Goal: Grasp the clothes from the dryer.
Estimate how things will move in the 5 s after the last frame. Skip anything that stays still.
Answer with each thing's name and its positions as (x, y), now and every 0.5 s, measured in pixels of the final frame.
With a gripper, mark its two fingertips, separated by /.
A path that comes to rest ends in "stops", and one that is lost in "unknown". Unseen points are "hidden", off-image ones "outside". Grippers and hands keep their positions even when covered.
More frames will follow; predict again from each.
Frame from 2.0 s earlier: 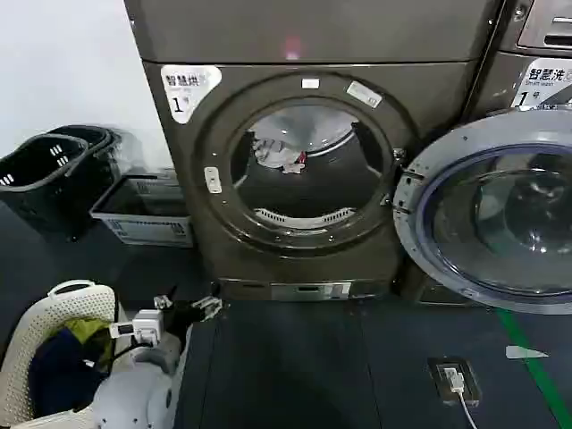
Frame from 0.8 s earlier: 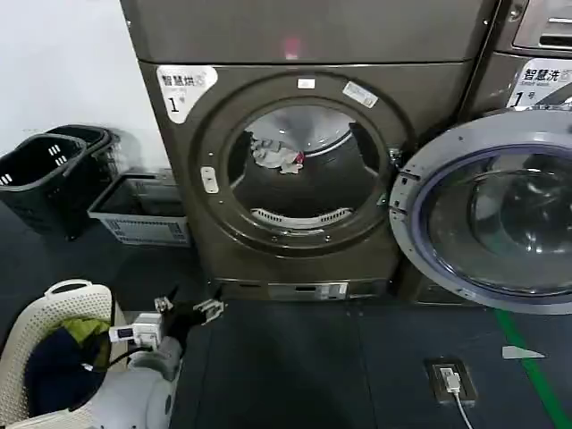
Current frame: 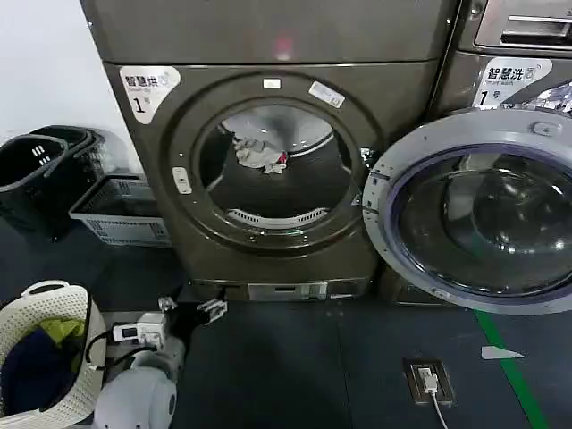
gray and red garment: (260, 156) (252, 156) (242, 157) (236, 158) (234, 159) (234, 163) (232, 170) (231, 177) (226, 187) (221, 200) hidden

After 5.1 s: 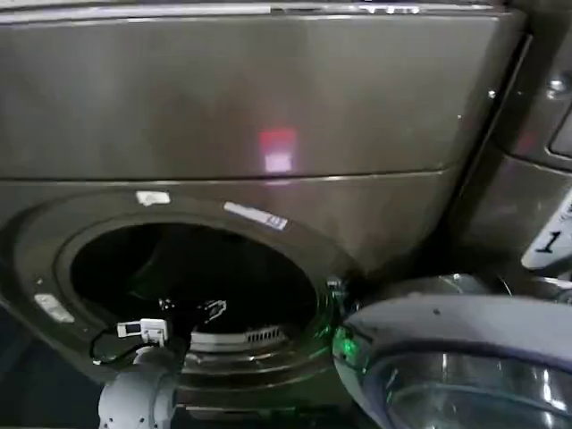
black robot gripper: (181, 286)/(223, 286) (181, 283)/(223, 284) (179, 267)/(221, 268) (176, 230)/(215, 231) (176, 209)/(211, 210) (173, 199)/(204, 200) (166, 200)/(195, 202) (165, 204)/(191, 206) (172, 204)/(187, 205) (176, 201)/(185, 202) (182, 199)/(186, 200)

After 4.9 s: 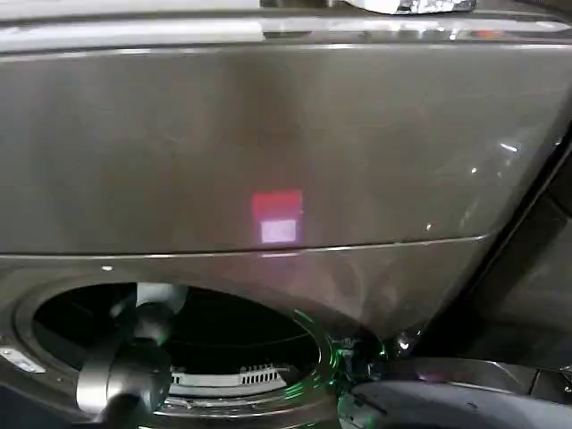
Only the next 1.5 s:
black robot gripper: (180, 199)/(184, 200) (195, 202)/(200, 203) (212, 211)/(217, 212) (217, 214)/(222, 215)

